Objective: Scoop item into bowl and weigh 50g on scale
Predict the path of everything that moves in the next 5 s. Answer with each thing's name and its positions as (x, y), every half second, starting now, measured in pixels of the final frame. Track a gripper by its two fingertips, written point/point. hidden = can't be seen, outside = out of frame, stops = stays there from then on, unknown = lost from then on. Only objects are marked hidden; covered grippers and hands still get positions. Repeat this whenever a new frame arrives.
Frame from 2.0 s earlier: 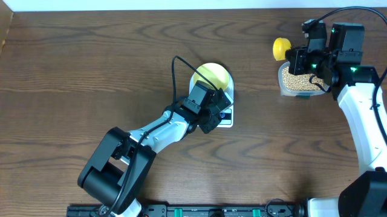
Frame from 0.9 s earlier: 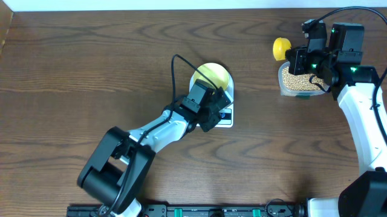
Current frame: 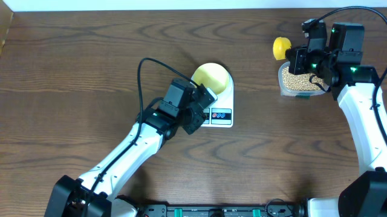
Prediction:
yellow scoop: (283, 49) (283, 48) (283, 48) (283, 48) (283, 48) (282, 50) (282, 56) (287, 58) (292, 55) (292, 53) (291, 51)
robot's left gripper: (200, 109)/(201, 110) (182, 109)/(183, 110) (180, 107)/(180, 108) (179, 104)/(181, 107) (171, 98)/(189, 120) stops
robot's right gripper: (286, 53)/(286, 53) (286, 52)/(286, 52) (286, 52)/(286, 52) (286, 52)/(286, 52) (286, 52)/(286, 52) (286, 53)/(286, 53) (285, 61)/(285, 61) (290, 60)/(290, 60) (296, 55)/(296, 55) (303, 54)/(303, 54) (300, 53)/(300, 53)

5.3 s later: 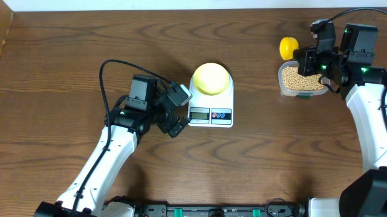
robot's left gripper: (171, 98)/(189, 120) (171, 98)/(189, 120) (171, 98)/(189, 120) (171, 98)/(189, 120) (171, 98)/(189, 120) (172, 95)/(190, 117) (189, 98)/(206, 119) (206, 117)/(226, 136) (212, 108)/(213, 109) (213, 110)/(214, 110) (215, 114)/(216, 115)

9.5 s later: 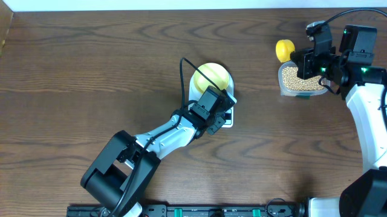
robot's left gripper: (215, 114)/(216, 115) (215, 114)/(216, 115) (216, 113)/(217, 114) (216, 115)/(217, 116) (214, 106)/(222, 116) (211, 104)/(223, 118) (210, 100)/(227, 119) (211, 104)/(231, 121) (213, 109)/(229, 125) (217, 113)/(231, 132) (212, 107)/(228, 122)

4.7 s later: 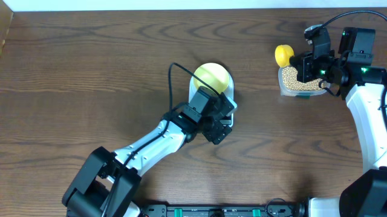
robot's left gripper: (216, 112)/(230, 130) (214, 109)/(229, 123) (211, 111)/(226, 128) (218, 112)/(219, 113) (216, 112)/(217, 113) (216, 113)/(216, 113) (216, 113)/(216, 113) (217, 111)/(218, 112) (215, 110)/(216, 111) (216, 111)/(217, 112) (217, 114)/(217, 114)

